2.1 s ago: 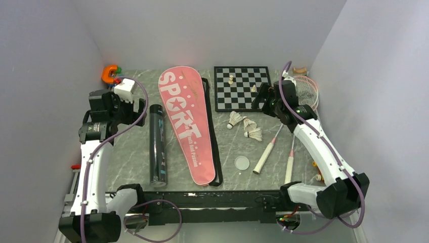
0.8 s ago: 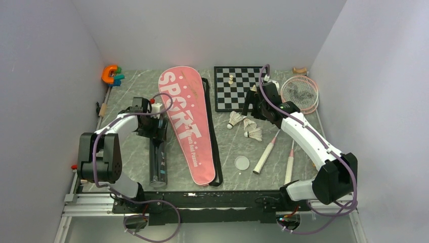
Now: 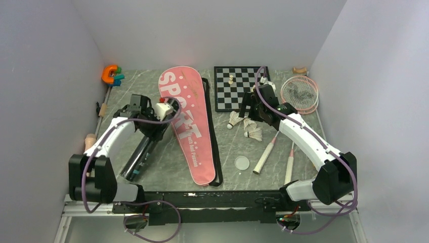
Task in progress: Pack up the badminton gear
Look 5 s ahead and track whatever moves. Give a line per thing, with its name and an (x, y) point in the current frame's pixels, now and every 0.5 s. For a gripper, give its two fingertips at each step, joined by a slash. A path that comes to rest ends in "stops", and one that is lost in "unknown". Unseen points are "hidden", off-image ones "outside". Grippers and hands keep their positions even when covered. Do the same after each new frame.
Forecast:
black shuttlecock tube: (151, 140) (162, 156) (164, 162) (164, 164) (165, 160) (168, 156) (170, 151) stops
white shuttlecock: (235, 119) (235, 119) (235, 119) (235, 120) (238, 124) (234, 121) (225, 126) (214, 128) (208, 130) (208, 131) (207, 134)
robot's left gripper: (152, 130)/(162, 139) (171, 148)/(173, 162) (172, 154)/(172, 169) (171, 155)/(170, 171) (171, 154)/(169, 171) (172, 147)/(173, 163) (175, 142)/(178, 157) stops
robot's right gripper: (241, 113)/(260, 117) (234, 112)/(251, 114) (233, 110)/(245, 112) (231, 112)/(240, 114) (235, 118)/(235, 118) (234, 113)/(234, 113) (225, 117)/(225, 117) (214, 117)/(214, 117) (206, 119)/(209, 120) (214, 121)/(224, 123) (212, 125)/(222, 126)

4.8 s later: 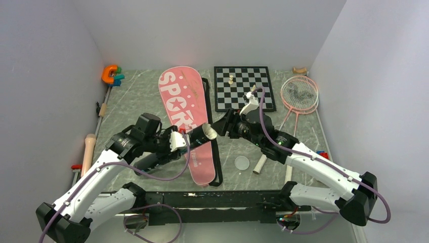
white shuttlecock: hidden hidden hidden hidden (249, 124) (249, 124) (249, 123) (249, 121) (253, 116) (226, 118) (219, 135)
robot's right gripper: (212, 125)/(223, 125) (215, 127)/(227, 127) (212, 132)/(225, 131) (204, 137)/(217, 135) (231, 108)/(244, 113) (240, 117)/(251, 126) (243, 122)/(252, 129) (245, 121)/(250, 124) (250, 116)/(250, 116) (226, 122)/(226, 122) (222, 141)/(222, 141)

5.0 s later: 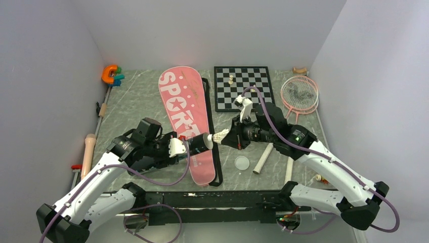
white shuttlecock: (219, 137) (211, 140) (206, 142) (208, 143) (208, 143) hidden hidden hidden hidden hidden hidden
white shuttlecock: hidden hidden hidden (254, 134) (254, 134) hidden (254, 134) (254, 134) (253, 134) (244, 134) (235, 134)
robot's right gripper: (222, 142)/(222, 142) (214, 150)/(214, 149) (201, 149)/(207, 143) (221, 131)/(228, 127) (215, 139)/(223, 136) (204, 143)/(213, 140) (229, 117)/(241, 117) (255, 122)/(267, 130) (255, 126)/(264, 132) (256, 128)/(256, 128) (239, 126)/(239, 126)

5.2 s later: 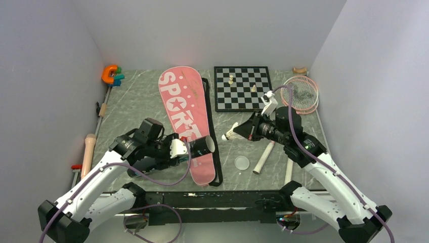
black shuttlecock tube: (171, 158) (171, 157) (173, 153) (174, 152) (174, 152) (172, 155) (170, 159) (168, 163) stops
white shuttlecock: (232, 134) (216, 139) (209, 135) (208, 134) (208, 135) hidden hidden hidden hidden hidden hidden
round translucent lid: (242, 162) (242, 162) (242, 162) (242, 162) (242, 162) (242, 162) (242, 162) (242, 162) (242, 163) (241, 162) (229, 154)
robot's left gripper: (176, 150)/(176, 165) (176, 149)/(177, 164) (177, 145)/(179, 161) (178, 145)/(180, 160) (178, 145)/(180, 160) (178, 145)/(180, 160) (178, 148)/(179, 163) (174, 155)/(175, 170) (172, 160)/(173, 174) stops
robot's right gripper: (234, 129)/(234, 129) (216, 137)/(216, 137) (205, 130)/(211, 130) (218, 121)/(227, 120) (213, 131)/(225, 130) (205, 136)/(216, 135) (223, 125)/(236, 126) (226, 158)/(239, 157) (228, 163)/(238, 162) (233, 163)/(234, 163) (221, 151)/(221, 151)

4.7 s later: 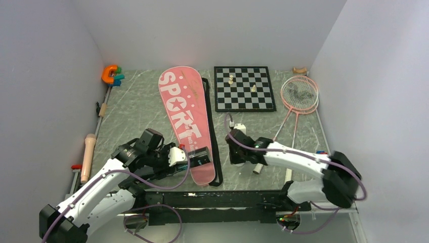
black shuttlecock tube: (166, 167) (170, 163) (170, 163) (170, 162) (170, 162) (171, 161) (173, 160) (173, 160) (171, 162) stops
round translucent lid: (239, 160) (221, 150) (215, 151) (213, 151) (211, 150) (211, 149) (212, 147) (211, 147) (208, 149) stops
robot's left gripper: (172, 160)/(173, 175) (176, 157)/(176, 172) (177, 155)/(177, 171) (177, 155)/(177, 171) (176, 155)/(177, 170) (178, 154)/(178, 170) (178, 153)/(179, 169) (177, 153)/(178, 169) (174, 156)/(175, 172) stops
robot's right gripper: (231, 159)/(231, 159) (218, 153)/(218, 153) (212, 154)/(212, 154) (209, 154)/(209, 154) (207, 155)/(209, 151) (219, 146)/(220, 142) (217, 147)/(225, 140) (213, 144)/(222, 138) (206, 144)/(214, 138) (205, 148)/(214, 141) (207, 152)/(215, 145)

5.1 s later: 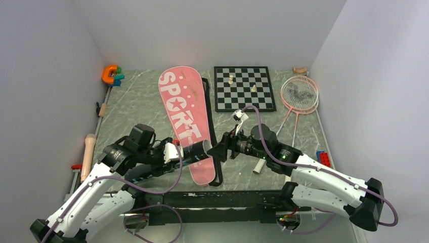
black shuttlecock tube: (168, 162) (170, 156) (143, 140) (135, 137) (133, 137) stops
round translucent lid: (207, 148) (207, 140) (165, 106) hidden hidden hidden hidden hidden hidden hidden hidden
robot's left gripper: (174, 155)/(175, 170) (173, 149)/(176, 164) (142, 128)/(153, 134) (129, 129)/(141, 132) (127, 125)/(145, 128) (175, 105)/(189, 114) (199, 116)/(214, 124) (199, 122)/(211, 129) (208, 126)/(208, 126) (201, 120)/(201, 120) (192, 110)/(192, 110)
robot's right gripper: (207, 152)/(216, 145) (211, 142)/(224, 136) (230, 129)/(246, 128) (233, 138)/(249, 138) (232, 139)/(250, 140) (240, 131)/(257, 135) (243, 132)/(260, 136) (242, 131)/(259, 136) (242, 131)/(258, 135) (240, 129)/(255, 134) (227, 126)/(242, 130)

